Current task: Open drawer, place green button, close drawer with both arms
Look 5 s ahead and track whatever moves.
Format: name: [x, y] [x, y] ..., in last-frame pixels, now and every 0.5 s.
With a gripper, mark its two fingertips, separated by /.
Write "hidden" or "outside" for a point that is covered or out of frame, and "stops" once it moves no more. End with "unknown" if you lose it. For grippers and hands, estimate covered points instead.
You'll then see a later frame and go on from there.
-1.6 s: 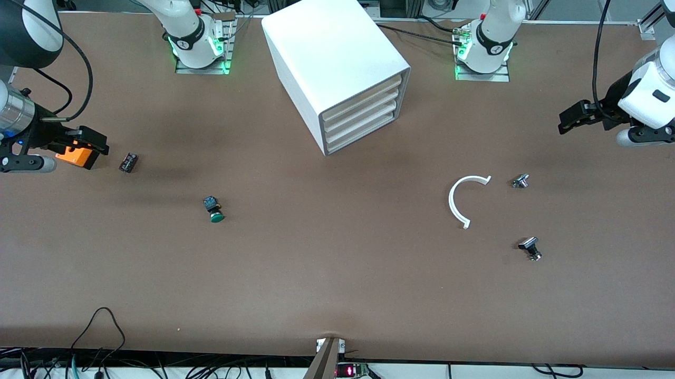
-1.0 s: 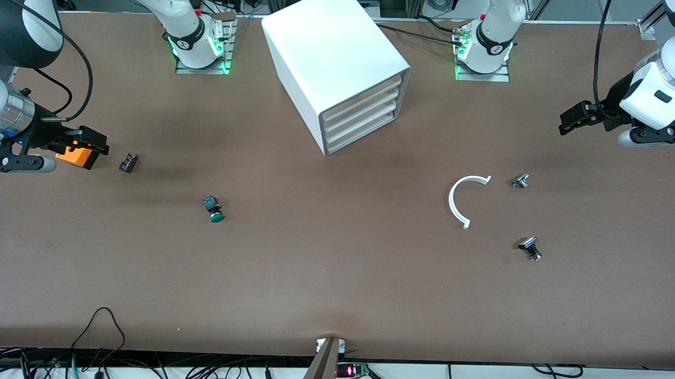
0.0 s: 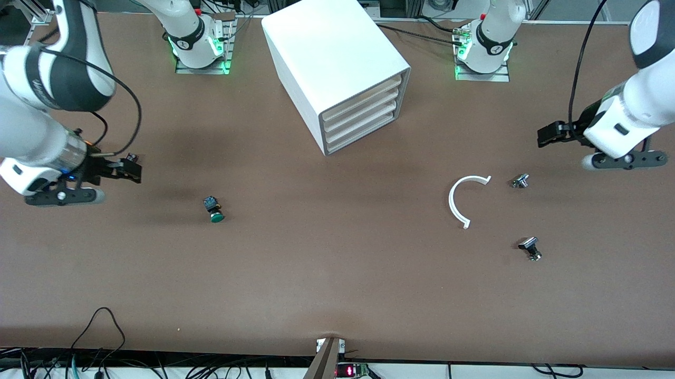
green push button: [214, 210] [214, 210] [214, 210] [214, 210] [214, 210] [214, 210] [217, 211] [221, 215] [237, 227] [300, 208] [365, 167]
white drawer: [342, 102] [342, 102] [342, 102] [342, 102] [346, 107] [350, 111] [367, 130] [381, 146] stops
robot's left gripper: [540, 143]/[579, 141] [479, 163]/[508, 163] [398, 162]/[417, 158] [359, 133]/[376, 131] [356, 117]/[369, 118] [367, 132]/[373, 132] [399, 168]/[402, 168] [401, 177]/[414, 177] [442, 192]/[460, 196] [522, 174]/[550, 183] [586, 142]/[626, 147]
robot's right gripper: [101, 182]/[138, 180] [134, 192]/[169, 188] [161, 202]/[193, 196] [177, 212]/[207, 201] [189, 214]/[215, 201] [197, 212]/[222, 199] [204, 210]/[216, 203] [211, 216]/[221, 210] [224, 230]/[236, 222] [292, 211]/[300, 200] [358, 175]/[362, 163]

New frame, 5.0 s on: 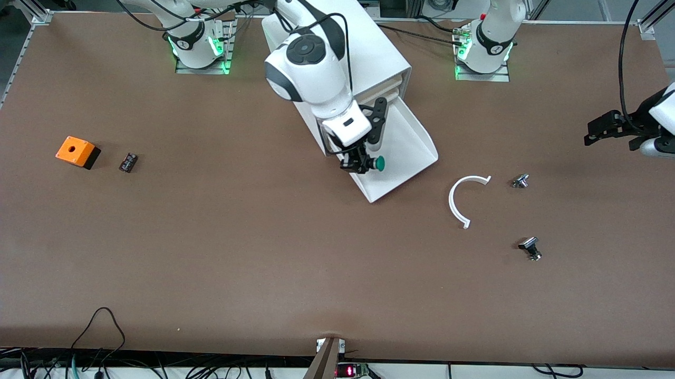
green push button: [370, 163] [376, 156] [382, 149] [381, 152] stops
robot's left gripper: [587, 142]/[628, 147] [585, 143]/[629, 146] [584, 143]/[628, 146] [585, 143]/[629, 146] [584, 143]/[628, 146] [581, 143]/[626, 147] [578, 144]/[623, 148] [572, 143]/[615, 147] [557, 152]/[596, 157] [542, 152]/[580, 154] [477, 175]/[509, 166]
robot's right gripper: [360, 174]/[363, 161] [372, 167]/[370, 156] [378, 160]/[374, 150] [376, 162]/[372, 152] [380, 166]/[372, 146] [367, 181]/[369, 154] [319, 206]/[340, 178] [249, 212]/[282, 198] [170, 204]/[205, 205] [111, 198]/[148, 205] [78, 174]/[115, 181]

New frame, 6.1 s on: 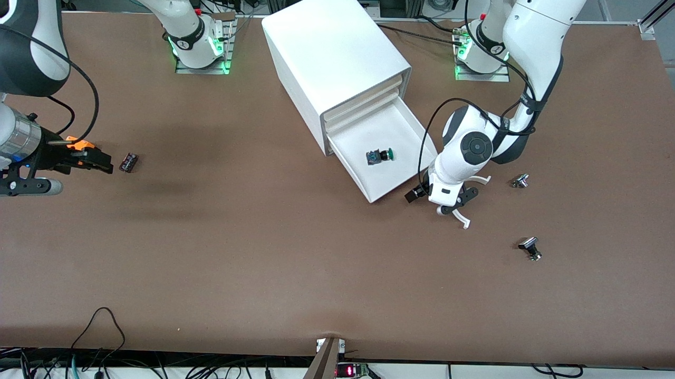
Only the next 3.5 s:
white drawer: [381, 146] [372, 137] [357, 119] [342, 102] stops
robot's left gripper: [411, 198]/[432, 185] [391, 184]/[412, 170] [364, 151]/[386, 139] [356, 137]/[379, 126] [388, 167]/[409, 151] [469, 182]/[494, 166] [575, 154]/[611, 150] [587, 145]/[627, 143]
robot's right gripper: [71, 170]/[109, 170] [64, 164]/[103, 165] [55, 160]/[95, 162] stops

